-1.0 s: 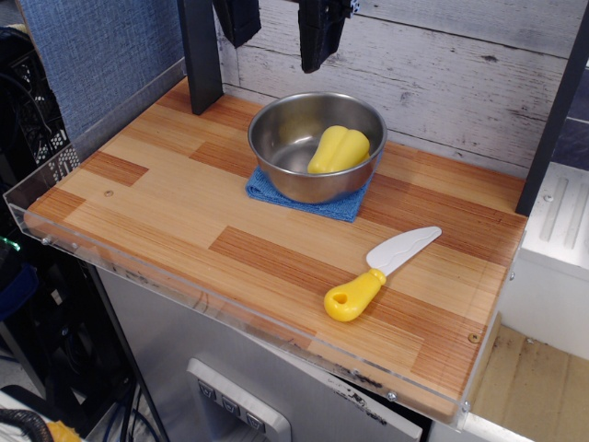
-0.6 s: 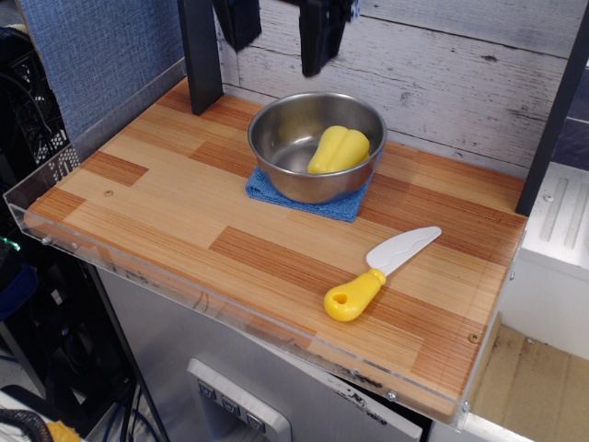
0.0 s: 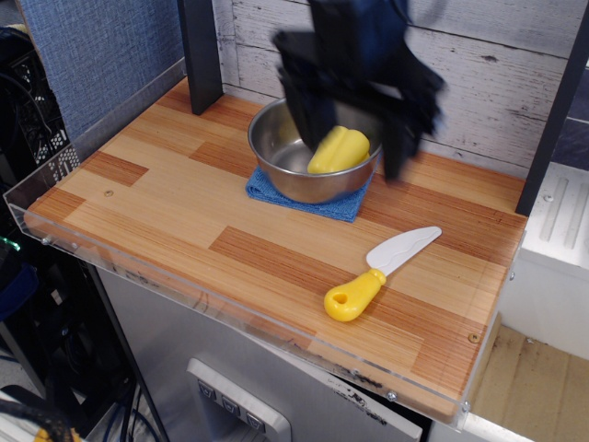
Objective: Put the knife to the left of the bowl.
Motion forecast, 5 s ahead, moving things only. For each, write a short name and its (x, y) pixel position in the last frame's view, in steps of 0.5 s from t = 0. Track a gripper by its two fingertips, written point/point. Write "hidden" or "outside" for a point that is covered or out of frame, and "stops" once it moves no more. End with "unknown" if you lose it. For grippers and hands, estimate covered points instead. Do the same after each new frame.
toy knife with yellow handle: (378, 274) (377, 273) (376, 272) (375, 270) (359, 251) (266, 207) (134, 164) (119, 156) (103, 147) (168, 170) (178, 175)
black robot gripper: (315, 149)/(393, 180) (310, 251)/(376, 289) (311, 299)/(363, 334) (324, 299)/(367, 327) (307, 287)/(347, 311) (208, 243)/(247, 264) (78, 192)/(112, 211) (69, 180)/(101, 197) (61, 168)/(90, 182) (125, 192)/(154, 208) (145, 152)/(182, 169)

